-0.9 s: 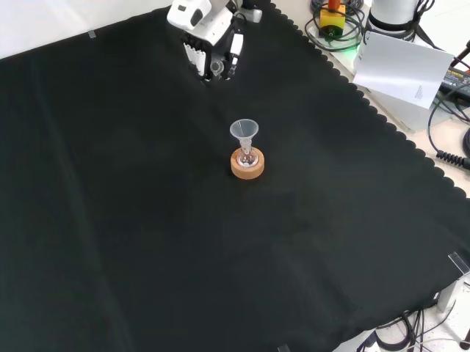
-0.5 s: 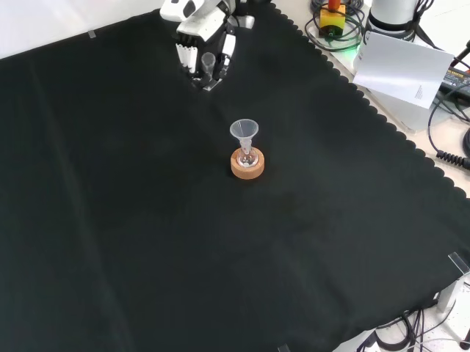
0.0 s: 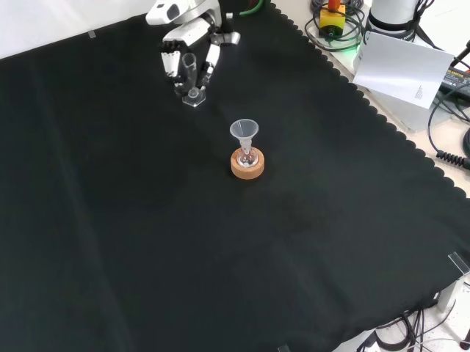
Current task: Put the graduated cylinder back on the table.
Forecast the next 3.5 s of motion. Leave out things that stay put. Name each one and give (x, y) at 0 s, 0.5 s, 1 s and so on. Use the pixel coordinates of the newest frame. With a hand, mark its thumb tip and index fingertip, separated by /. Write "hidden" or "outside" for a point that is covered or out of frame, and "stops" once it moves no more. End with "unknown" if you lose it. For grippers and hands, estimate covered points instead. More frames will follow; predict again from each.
clear graduated cylinder: (192, 79) (173, 92) (162, 103) (164, 109) (166, 114) stops
five-fingered robot hand: (202, 88)/(181, 92) (182, 100)/(162, 101) (171, 111)/(151, 113) (172, 118)/(153, 119) (173, 122)/(154, 124) (176, 119)/(150, 121) (178, 111)/(141, 111) (180, 103)/(133, 102)

